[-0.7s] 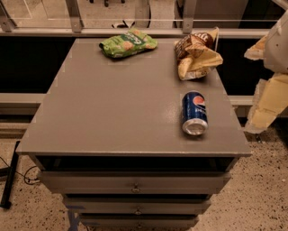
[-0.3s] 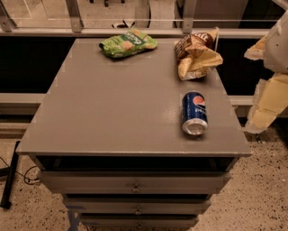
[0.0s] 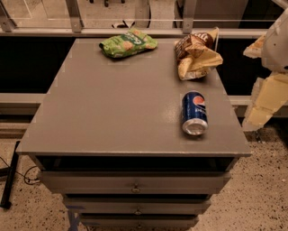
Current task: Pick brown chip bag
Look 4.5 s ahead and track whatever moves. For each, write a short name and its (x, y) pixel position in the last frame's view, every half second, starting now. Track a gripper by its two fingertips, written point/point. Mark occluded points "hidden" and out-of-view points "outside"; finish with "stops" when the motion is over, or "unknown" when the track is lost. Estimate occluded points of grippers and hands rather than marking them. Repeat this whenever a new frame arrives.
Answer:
brown chip bag: (197, 55) (197, 55) (197, 55) (197, 55) (197, 55) (197, 55) (197, 55) (196, 56) (193, 58) (192, 51)
robot gripper with yellow fingers: (247, 128)/(244, 53) (229, 112)/(236, 47) (209, 97)/(221, 41) (191, 85)/(205, 36) (180, 79)/(193, 34) (187, 75)/(199, 32) (190, 72)/(202, 38) (191, 69)/(200, 46) (191, 66)/(196, 53) (194, 53)/(200, 41)

